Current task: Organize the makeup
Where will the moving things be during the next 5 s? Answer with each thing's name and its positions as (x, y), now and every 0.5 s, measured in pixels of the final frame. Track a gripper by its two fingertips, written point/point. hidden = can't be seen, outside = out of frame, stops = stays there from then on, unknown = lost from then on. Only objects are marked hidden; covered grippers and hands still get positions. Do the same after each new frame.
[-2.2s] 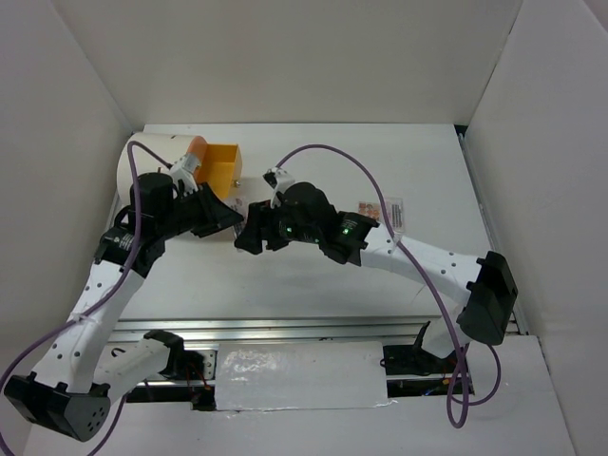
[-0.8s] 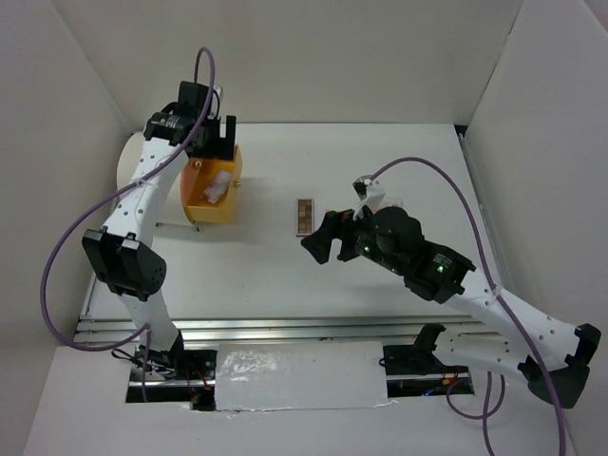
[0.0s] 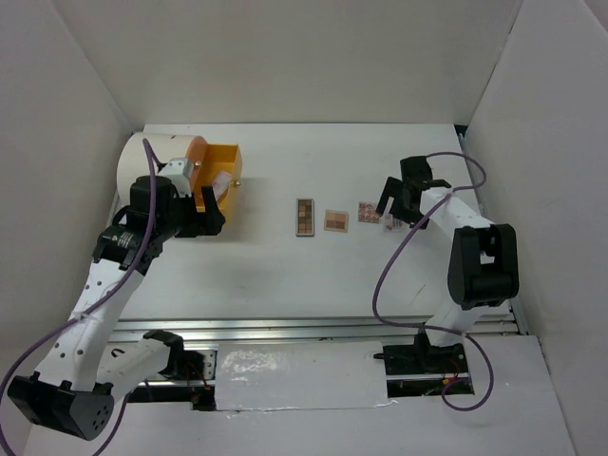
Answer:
large clear eyelash case: (394, 215) (394, 215) (396, 215) (395, 213) (382, 194) (285, 201) (260, 201) (247, 193) (211, 161) (204, 175) (201, 181)
robot's left gripper: (190, 219)/(224, 218) (197, 217)/(229, 218) (197, 217)/(229, 218) (197, 217)/(229, 218) (205, 212)/(236, 212) (245, 195)/(263, 190) (250, 202)/(259, 198) (245, 186)/(250, 184) (201, 137)/(208, 136) (191, 153)/(223, 151) (114, 129)/(152, 110)
robot's right gripper: (382, 214)/(411, 225) (382, 223)/(411, 230) (384, 222)/(410, 228) (384, 220)/(406, 224) (373, 204)/(396, 208) (278, 232)/(299, 224) (259, 228)/(279, 219) (257, 227)/(285, 216) (300, 216)/(330, 208) (303, 224)/(333, 216) (255, 208)/(279, 210)

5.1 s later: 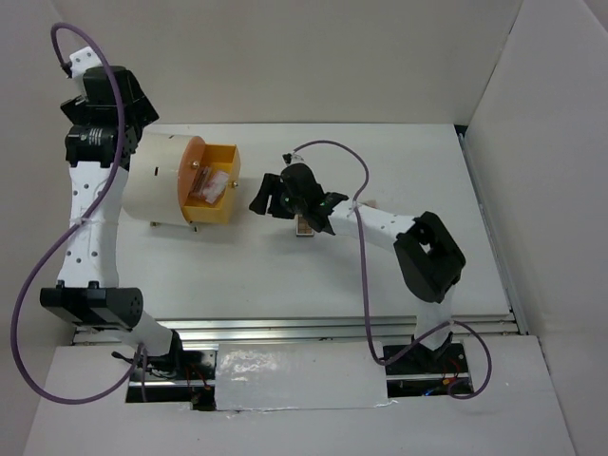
small clear pink eyelash case: (215, 187) (211, 187) (201, 187) hidden hidden hidden hidden hidden hidden hidden hidden
yellow organizer drawer: (212, 183) (209, 183) (198, 183) (185, 182) stops
robot's left gripper: (103, 130)/(139, 110) (123, 162)/(153, 143) (127, 167)/(154, 144) (129, 171)/(155, 147) (128, 177)/(153, 152) (132, 177)/(158, 152) stops
robot's right gripper: (251, 205)/(269, 208) (230, 185)/(242, 190) (214, 176)/(225, 180) (205, 178)/(215, 184) (200, 178)/(208, 183) (217, 185)/(224, 193) (215, 192)/(222, 200) (209, 190)/(214, 199) (207, 193)/(211, 200) (207, 197)/(210, 203) (211, 200)/(212, 204)

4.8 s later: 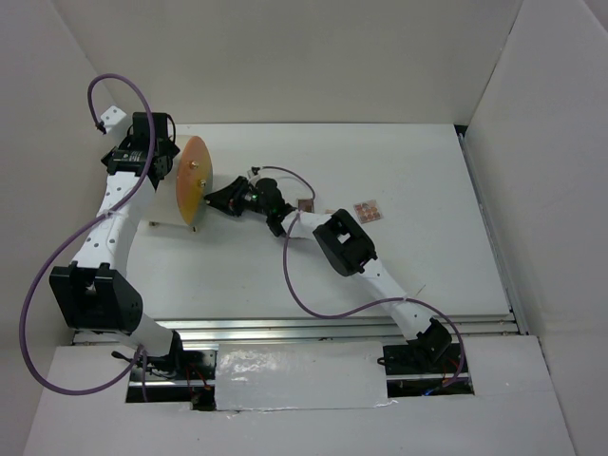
gray-green organizer drawer: (185, 197) (198, 198) (217, 198) (224, 198) stops
long brown eyeshadow palette: (305, 218) (305, 218) (305, 218) (305, 218) (305, 218) (305, 218) (305, 218) (305, 218) (303, 217) (273, 167) (244, 176)
robot's left gripper: (135, 177)/(161, 152) (137, 177)/(162, 152) (137, 177)/(162, 151) (137, 177)/(162, 151) (141, 168)/(168, 143) (222, 154)/(258, 146) (290, 215)/(320, 223) (289, 217)/(318, 222) (293, 219)/(311, 221) (278, 173)/(298, 178) (223, 177)/(243, 183)
robot's right gripper: (207, 198)/(209, 203) (224, 201)/(226, 205) (239, 203)/(241, 207) (248, 199)/(252, 209) (261, 181)/(271, 194) (335, 191)/(359, 203) (390, 233)/(418, 238) (388, 247)/(416, 248) (382, 248)/(411, 249) (380, 248)/(408, 249) (374, 250)/(402, 249)

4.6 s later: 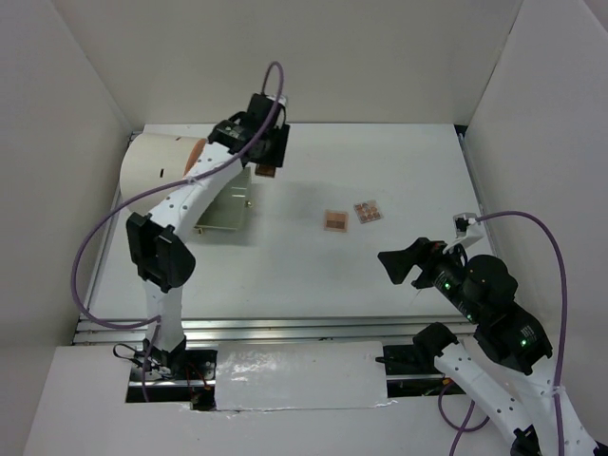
long brown eyeshadow palette: (268, 158) (240, 179) (227, 198) (226, 206) stops
square peach eyeshadow palette: (336, 220) (336, 220) (336, 220) (336, 220) (336, 220) (335, 220) (333, 220) (324, 223) (293, 194) hidden hidden
robot's left gripper: (257, 157)/(278, 161) (221, 182)/(241, 189) (211, 175)/(242, 184) (290, 171)/(322, 179) (321, 214)/(350, 220) (319, 221)/(347, 225) (322, 218)/(350, 222) (318, 220)/(341, 224) (290, 184)/(315, 190) (214, 166)/(240, 170) (209, 171)/(234, 177)

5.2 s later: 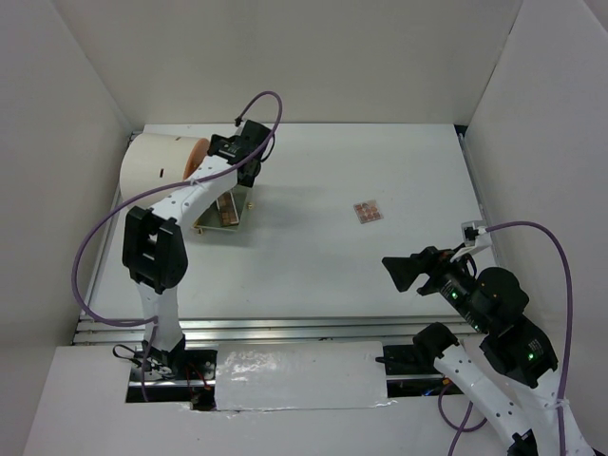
robot's left gripper: (206, 171)/(235, 179) (216, 173)/(247, 179) (315, 182)/(348, 185) (353, 213)/(380, 206) (358, 218)/(385, 212) (279, 164)/(315, 155) (190, 230)/(227, 228) (191, 240)/(227, 240) stops
robot's right gripper: (383, 254)/(410, 251) (383, 252)/(410, 251) (393, 235)/(423, 247) (414, 234)/(443, 247) (404, 236)/(433, 249) (394, 189)/(423, 205) (366, 194)/(395, 198) (354, 211)/(381, 209) (356, 210)/(384, 207) (356, 214)/(383, 210) (351, 211)/(378, 208)

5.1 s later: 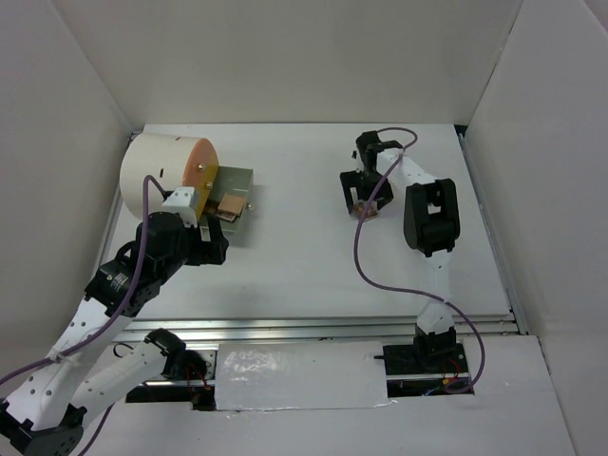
clear nine-pan eyeshadow palette: (365, 210) (364, 211) (361, 215) (335, 215) (262, 190) (230, 185) (227, 196) (225, 208) stops
robot's left gripper: (192, 238)/(228, 241) (193, 238)/(228, 241) (191, 238)/(227, 240) (187, 236)/(223, 234) (155, 238)/(192, 227) (155, 238)/(192, 227) (158, 239)/(194, 228) (147, 214)/(184, 196) (120, 152)/(148, 132) (149, 145)/(157, 140) (151, 146)/(157, 142)
robot's right gripper: (351, 212)/(378, 208) (353, 215)/(375, 211) (352, 219)/(374, 215) (331, 217)/(354, 213) (240, 194)/(259, 193) (223, 184)/(238, 189) (215, 172)/(233, 176) (254, 186)/(270, 192) (272, 198)/(272, 198) (267, 202)/(267, 202) (254, 198)/(254, 198)

